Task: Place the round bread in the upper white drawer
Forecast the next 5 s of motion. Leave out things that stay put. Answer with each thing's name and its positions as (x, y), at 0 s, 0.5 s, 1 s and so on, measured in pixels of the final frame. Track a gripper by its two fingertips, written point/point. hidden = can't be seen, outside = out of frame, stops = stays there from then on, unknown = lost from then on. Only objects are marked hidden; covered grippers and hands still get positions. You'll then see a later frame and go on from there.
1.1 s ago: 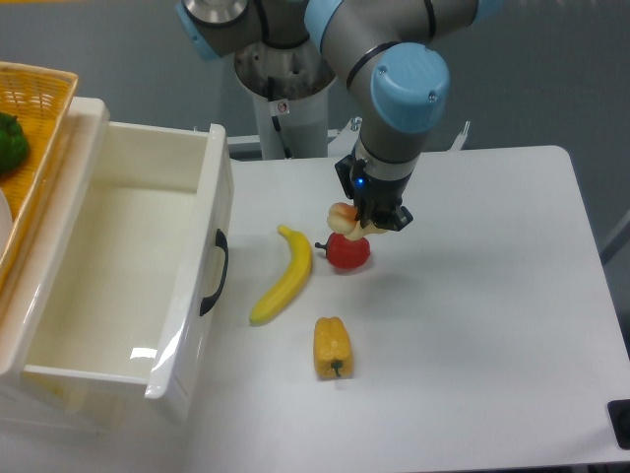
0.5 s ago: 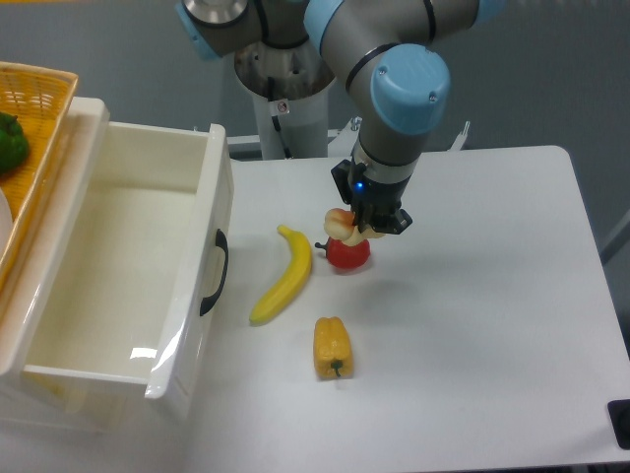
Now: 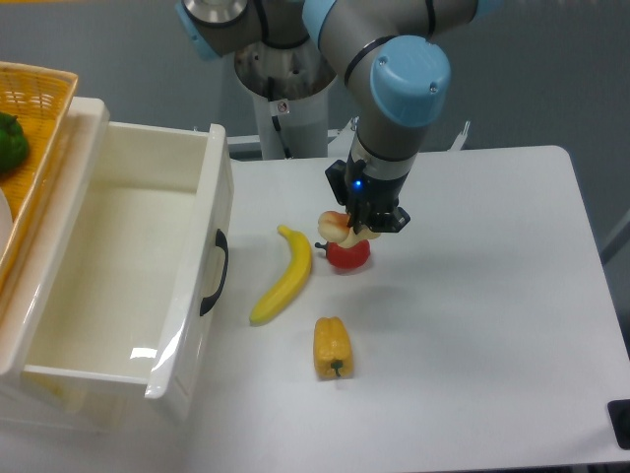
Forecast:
round bread: (346, 229) (322, 236) (297, 217) (257, 195) (220, 184) (181, 193) (142, 202) (147, 210) (151, 229) (151, 232) (151, 235)
gripper: (357, 225)/(357, 225) (330, 231)/(330, 231) (310, 211)/(310, 211) (268, 184)/(268, 184) (233, 174)/(233, 174) (191, 182)/(188, 181) (158, 198)/(147, 193) (163, 204)/(127, 184) (159, 213)/(118, 190) (153, 214)/(112, 191) (154, 215)/(111, 190)

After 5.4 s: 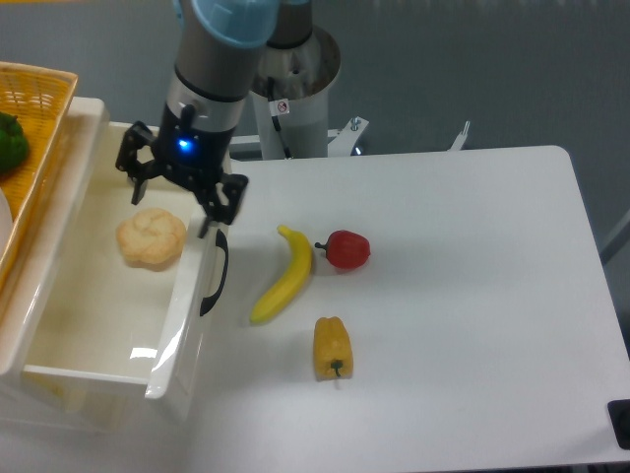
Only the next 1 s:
gripper: (199, 233)/(135, 200) (276, 236)/(213, 209) (335, 235)/(276, 210)

